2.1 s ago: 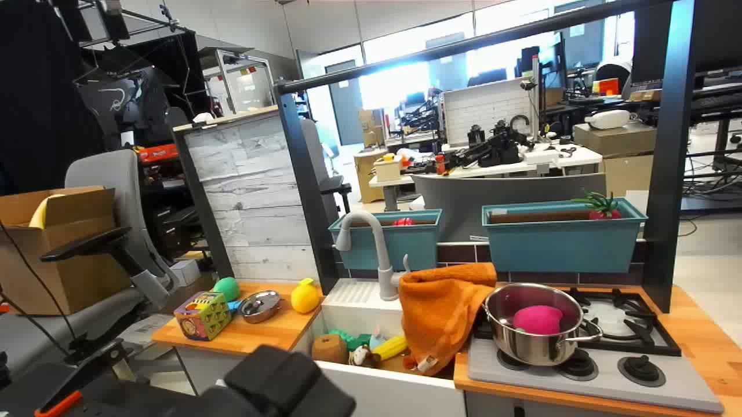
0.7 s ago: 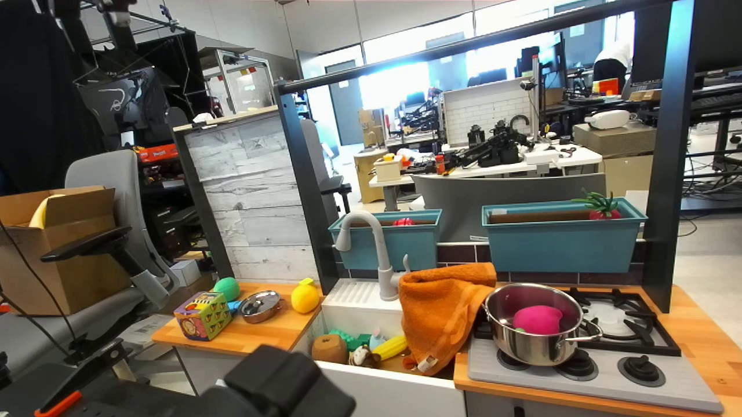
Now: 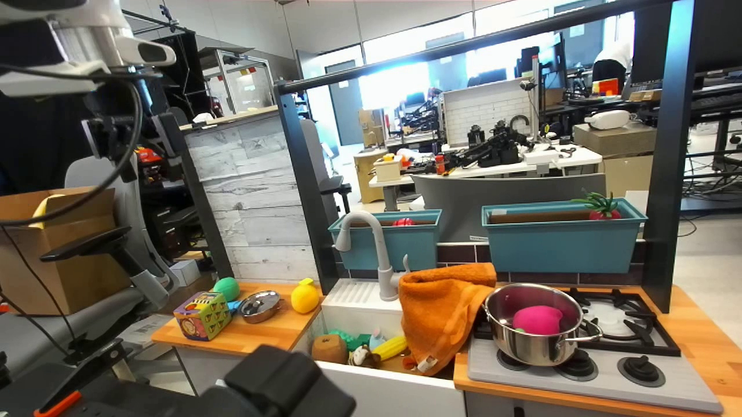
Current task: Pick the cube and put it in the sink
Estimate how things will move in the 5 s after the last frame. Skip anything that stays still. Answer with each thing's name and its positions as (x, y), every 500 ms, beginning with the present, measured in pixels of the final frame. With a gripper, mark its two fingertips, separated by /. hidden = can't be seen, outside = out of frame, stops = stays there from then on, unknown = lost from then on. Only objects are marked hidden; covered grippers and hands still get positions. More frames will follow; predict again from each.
colorful soft cube: (203, 315) (203, 315) (203, 315) (205, 314) (211, 308) (214, 304) (212, 304) (211, 305) (210, 305) (208, 306) (206, 309)
gripper: (176, 179)/(134, 179) (202, 238)/(165, 241) (219, 275)/(185, 275) (217, 298)/(186, 298) (228, 294)/(202, 295) (228, 295)/(217, 295) (221, 298)/(221, 298) (217, 282)/(217, 282) (223, 271)/(209, 274) (231, 282)/(206, 285) (223, 310)/(201, 311)

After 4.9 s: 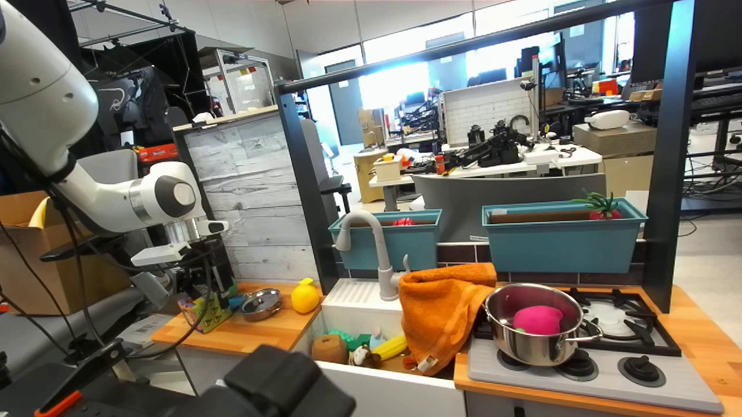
colorful soft cube: (205, 309) (206, 308) (205, 302) (204, 291) (196, 262) (215, 242) (272, 227) (300, 239) (333, 288) (356, 318) (372, 332)
gripper: (226, 306)/(200, 308) (217, 311)/(206, 311) (214, 302)/(214, 302) (212, 290)/(212, 290) (208, 259)/(208, 259) (224, 240)/(224, 240) (280, 227)/(280, 227) (301, 238)/(301, 238) (324, 258)/(324, 258) (332, 259)/(332, 253) (332, 253)/(332, 244)

